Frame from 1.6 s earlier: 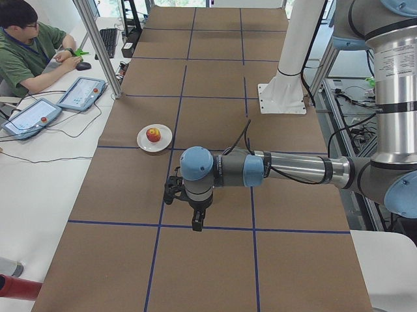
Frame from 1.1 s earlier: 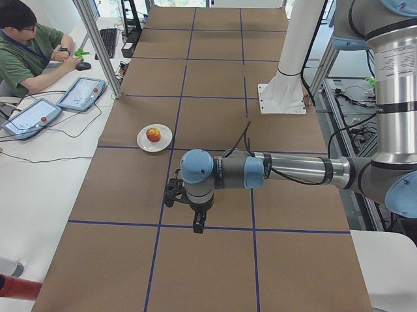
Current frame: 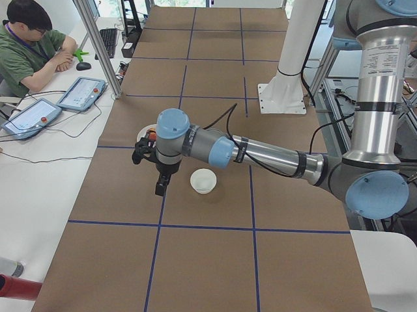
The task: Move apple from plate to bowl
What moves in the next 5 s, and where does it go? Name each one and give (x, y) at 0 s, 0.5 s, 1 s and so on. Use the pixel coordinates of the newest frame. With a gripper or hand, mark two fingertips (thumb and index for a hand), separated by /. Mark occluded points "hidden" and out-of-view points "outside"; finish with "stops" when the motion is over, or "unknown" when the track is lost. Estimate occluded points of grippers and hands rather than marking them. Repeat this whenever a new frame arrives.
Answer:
red-yellow apple: (153, 135) (153, 135) (153, 135) (153, 135) (153, 135) (153, 135) (153, 135) (153, 135) (150, 129) (158, 134) (178, 149)
human hand (bare wrist) on the left: (68, 55)/(72, 58) (68, 55)/(72, 59) (68, 55)/(72, 59) (69, 56)/(73, 60) (69, 56)/(73, 60) (69, 56)/(73, 60) (69, 56)/(73, 60) (69, 56)/(73, 60) (69, 56)/(73, 60) (62, 48)/(63, 51) (48, 35)/(45, 35)
robot's left gripper: (161, 192)/(170, 172) (152, 149)/(157, 132) (155, 136)/(157, 122) (153, 137)/(154, 124) (153, 139)/(154, 126) (154, 140)/(156, 128) (155, 143)/(157, 131) (156, 142)/(157, 133) (152, 136)/(153, 127) (160, 134)/(162, 124) (180, 154)/(183, 142)

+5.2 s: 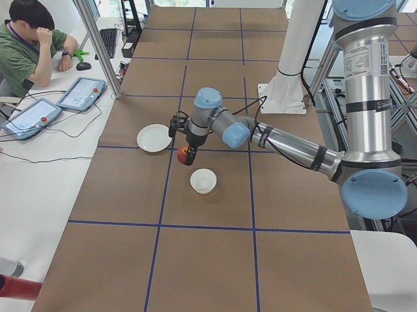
red-yellow apple: (185, 155) (191, 172) (200, 174) (200, 175) (199, 177) (199, 178) (199, 179) (199, 179) hidden hidden hidden
human hand (bare wrist) on the left: (43, 30)/(38, 29) (42, 30)/(37, 29) (28, 33)/(25, 28) (29, 34)/(27, 29) (35, 35)/(32, 30) stops
robot's left gripper: (186, 164)/(189, 151) (193, 183)/(195, 169) (202, 184)/(203, 171) (205, 186)/(206, 173) (202, 186)/(203, 174) (201, 186)/(203, 172) (202, 185)/(203, 169) (201, 183)/(204, 165) (186, 210)/(194, 191) (185, 231)/(193, 208) (188, 229)/(196, 206)

